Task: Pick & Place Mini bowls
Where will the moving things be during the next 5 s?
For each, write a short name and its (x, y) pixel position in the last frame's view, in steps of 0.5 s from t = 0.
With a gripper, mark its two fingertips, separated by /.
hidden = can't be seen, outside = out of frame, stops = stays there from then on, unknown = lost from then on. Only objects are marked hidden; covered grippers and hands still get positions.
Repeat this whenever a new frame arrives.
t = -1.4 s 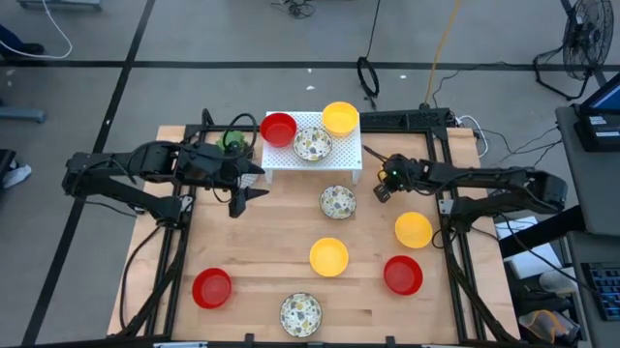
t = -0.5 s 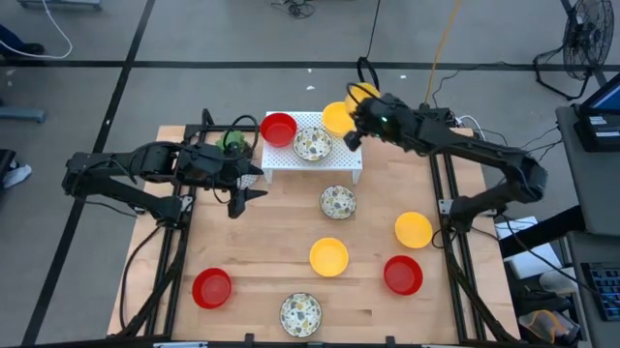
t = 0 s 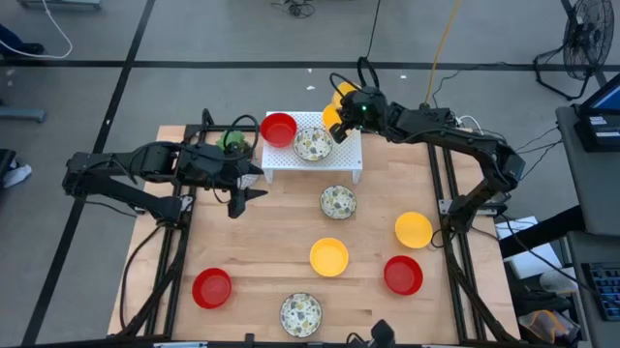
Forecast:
yellow mini bowl: (350, 100) (347, 103) (343, 107) (341, 112) stops
yellow mini bowl: (414, 230) (414, 230) (414, 230) (414, 230) (414, 230) (414, 230) (414, 230) (413, 230) (387, 227) (353, 207) (334, 181)
robot's right gripper: (337, 110)/(337, 110) (334, 113)/(334, 113) (333, 114)/(334, 114) (329, 123)/(329, 123) (328, 123)/(330, 119) (340, 146)/(344, 139) (382, 215)/(387, 209) (391, 237)/(398, 233) (380, 237)/(380, 237) (339, 217)/(339, 217) (329, 197)/(329, 197)

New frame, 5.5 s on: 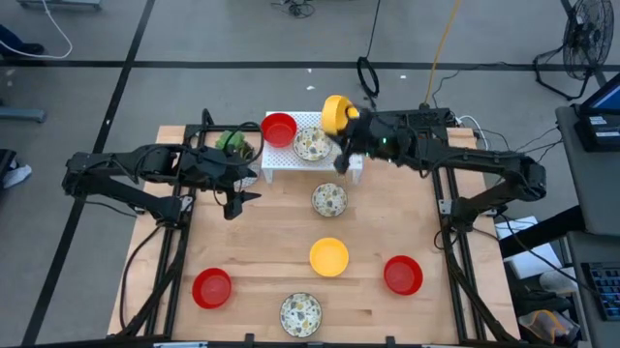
yellow mini bowl: (337, 117) (334, 96) (328, 98) (329, 100) (340, 103) (346, 104) (346, 106) (344, 109) (343, 112) stops
robot's right gripper: (326, 133)/(326, 133) (323, 109)/(323, 109) (313, 113)/(313, 113) (316, 111)/(316, 111) (328, 115)/(328, 115) (334, 118)/(334, 118) (336, 118)/(336, 118) (333, 120)/(333, 120) (329, 119)/(333, 115) (319, 108)/(323, 103) (319, 108)/(322, 105)

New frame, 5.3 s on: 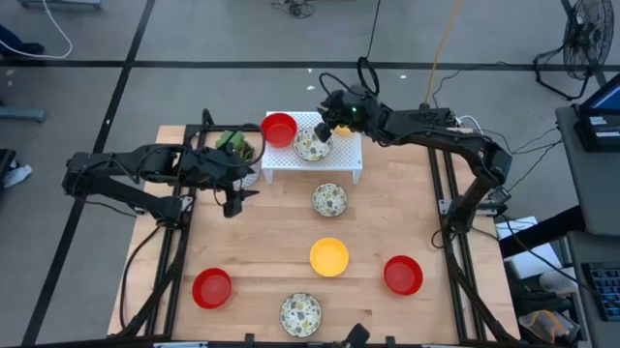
floral patterned mini bowl: (329, 200) (329, 200) (329, 200) (329, 200) (329, 200) (330, 200) (331, 196) (332, 189) (325, 150) (317, 131) (314, 133)
robot's left gripper: (256, 173)/(259, 192) (257, 185)/(259, 203) (284, 201)/(282, 219) (289, 212)/(288, 230) (288, 214)/(287, 232) (282, 215)/(282, 232) (281, 215)/(282, 232) (280, 215)/(281, 232) (281, 213)/(283, 230) stops
robot's right gripper: (317, 108)/(321, 104) (321, 157)/(323, 152) (334, 188)/(336, 183) (332, 214)/(332, 209) (333, 221)/(333, 211) (333, 221)/(334, 211) (333, 216)/(333, 210) (327, 208)/(327, 207) (321, 165)/(321, 164) (306, 146)/(306, 145) (311, 150)/(311, 150)

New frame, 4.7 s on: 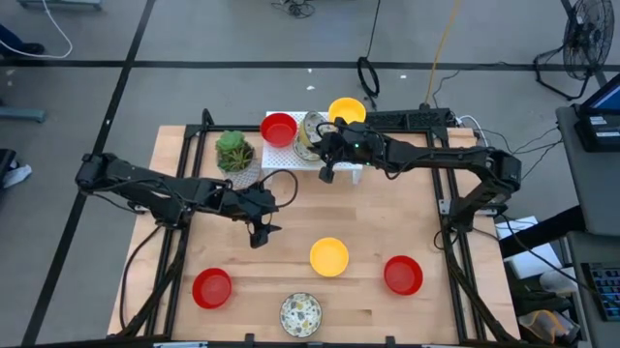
red mini bowl: (212, 288) (212, 288) (212, 288) (212, 288) (212, 288) (212, 289) (211, 290) (208, 293) (232, 269) (259, 204) (258, 144)
robot's left gripper: (280, 211)/(281, 228) (280, 210)/(282, 227) (280, 210)/(282, 227) (273, 224)/(274, 239) (220, 269)/(224, 283) (222, 290)/(229, 305) (223, 297)/(232, 309) (220, 306)/(222, 310) (238, 299)/(239, 300) (267, 225)/(267, 225) (267, 154)/(267, 154)
robot's right gripper: (308, 146)/(308, 145) (311, 150)/(311, 150) (309, 151)/(311, 147) (309, 150)/(311, 143) (323, 170)/(324, 162) (322, 183)/(322, 175) (322, 202)/(321, 193) (323, 213)/(322, 205) (324, 214)/(324, 208) stops

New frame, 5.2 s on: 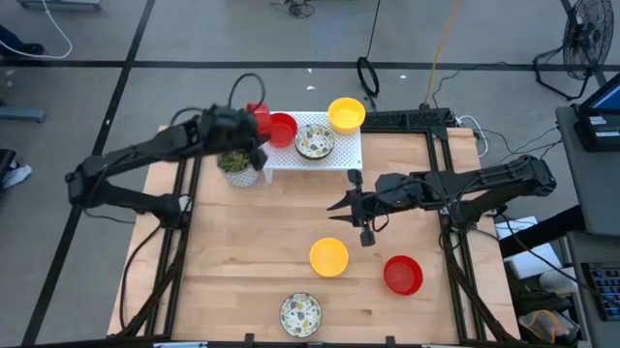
red mini bowl: (258, 120) (265, 120) (272, 121) (276, 124) stops
yellow mini bowl: (329, 257) (329, 257) (329, 257) (329, 257) (329, 257) (329, 257) (329, 257) (329, 257) (329, 254) (330, 246) (332, 240)
robot's left gripper: (271, 137)/(271, 137) (279, 132)/(279, 132) (279, 133)/(280, 134) (284, 136)/(286, 138) (283, 128)/(288, 137) (294, 153)/(297, 165) (287, 192)/(288, 204) (285, 207)/(286, 219) (283, 218)/(284, 231) (282, 223)/(282, 236) (280, 230)/(280, 243)
robot's right gripper: (329, 216)/(328, 211) (329, 208)/(328, 202) (330, 198)/(330, 193) (330, 198)/(330, 193) (331, 199)/(331, 193) (342, 214)/(342, 208) (341, 238)/(340, 233) (341, 269)/(339, 265) (338, 273)/(337, 268) (335, 265)/(334, 262) (334, 258)/(334, 258)

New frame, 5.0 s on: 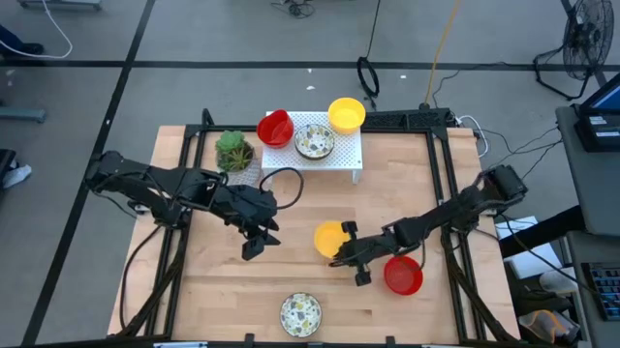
yellow mini bowl: (332, 240) (350, 174) (364, 115) (352, 101) (350, 100) (347, 105) (344, 109) stops
robot's left gripper: (280, 230)/(280, 243) (283, 230)/(282, 243) (286, 217)/(286, 230) (287, 207)/(287, 220) (287, 199)/(287, 212) (287, 194)/(288, 206) (284, 195)/(284, 208) (286, 219)/(284, 233) (283, 266)/(278, 279) (290, 281)/(293, 294) (293, 290)/(297, 302)
robot's right gripper: (334, 258)/(334, 258) (343, 196)/(343, 196) (352, 128)/(352, 128) (340, 113)/(340, 113) (338, 112)/(338, 112) (332, 120)/(334, 116) (345, 128)/(348, 120) (349, 147)/(351, 138) (347, 164)/(348, 155) (345, 179)/(345, 170) (345, 192)/(345, 184)

